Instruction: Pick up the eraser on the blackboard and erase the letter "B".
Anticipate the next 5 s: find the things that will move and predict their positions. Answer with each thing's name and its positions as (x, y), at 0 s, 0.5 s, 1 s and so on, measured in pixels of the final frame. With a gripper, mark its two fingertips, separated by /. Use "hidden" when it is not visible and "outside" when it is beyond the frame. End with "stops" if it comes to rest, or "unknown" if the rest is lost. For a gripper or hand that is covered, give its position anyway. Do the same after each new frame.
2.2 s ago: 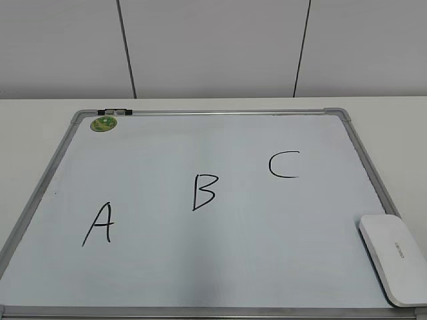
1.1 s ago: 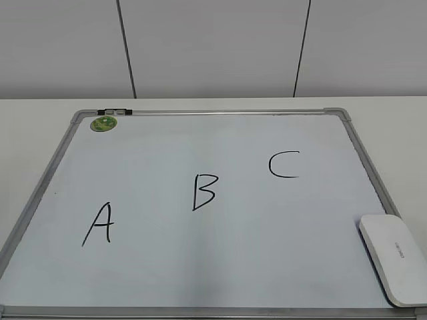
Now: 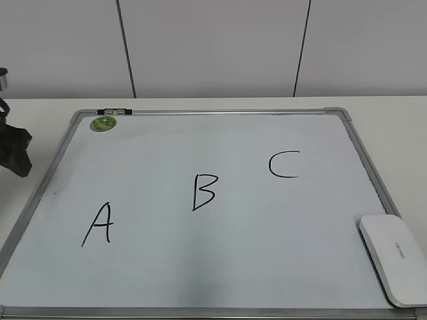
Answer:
left gripper: (25, 176)/(0, 175) (39, 184)/(17, 184) (43, 193)/(28, 193) (41, 194)/(35, 194) stops
right gripper: outside outside outside outside outside outside outside outside outside (411, 238)/(426, 235) (388, 246)/(426, 243)

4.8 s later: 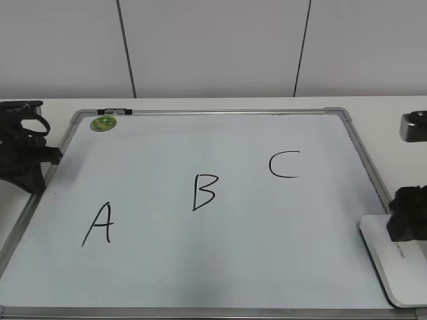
white board eraser: (398, 260) (398, 260) (398, 260) (401, 257) (403, 233) (375, 194) (305, 174) (255, 167) (237, 173) (220, 181) (193, 200)
right gripper: (393, 241)/(426, 238) (383, 251)/(426, 248) (373, 262)/(426, 257) (372, 262)/(426, 255) (375, 237)/(426, 229) (349, 200)/(400, 187) (282, 180)/(328, 160) (236, 173)/(275, 155) (221, 181)/(256, 163) (203, 190)/(236, 169) (175, 211)/(207, 184)

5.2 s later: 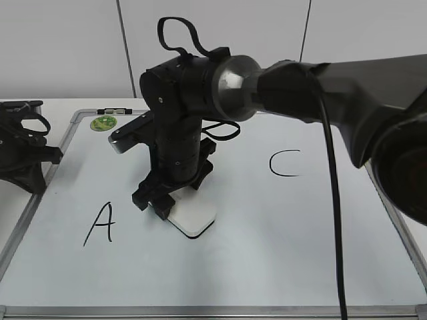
white board eraser: (182, 207) (182, 205) (225, 177) (199, 193) (178, 188) (191, 124) (262, 95) (320, 130) (378, 165) (388, 180) (376, 184)
right gripper: (163, 219)/(195, 191) (164, 216)/(197, 188) (208, 185)/(240, 164) (180, 202)/(215, 178) (159, 198)/(195, 173) (171, 137)/(210, 111) (240, 109)/(282, 82) (296, 140)/(343, 122) (352, 170)/(404, 161) (363, 182)/(414, 177) (352, 185)/(400, 181)

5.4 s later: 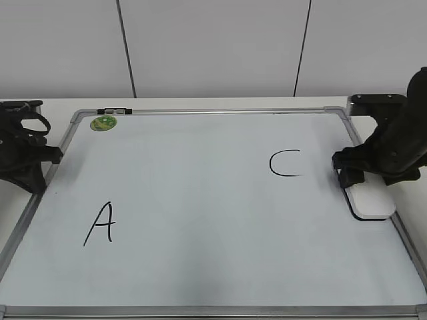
left gripper: (42, 193)/(36, 194) (42, 193)/(36, 194) (42, 193)/(36, 194) (52, 197)/(20, 197) (50, 148)/(13, 149) outside outside outside outside outside outside
right gripper: (343, 188)/(388, 185) (341, 187)/(386, 185) (345, 171)/(388, 169) (349, 143)/(392, 139) (357, 117)/(403, 113) outside outside outside outside outside outside

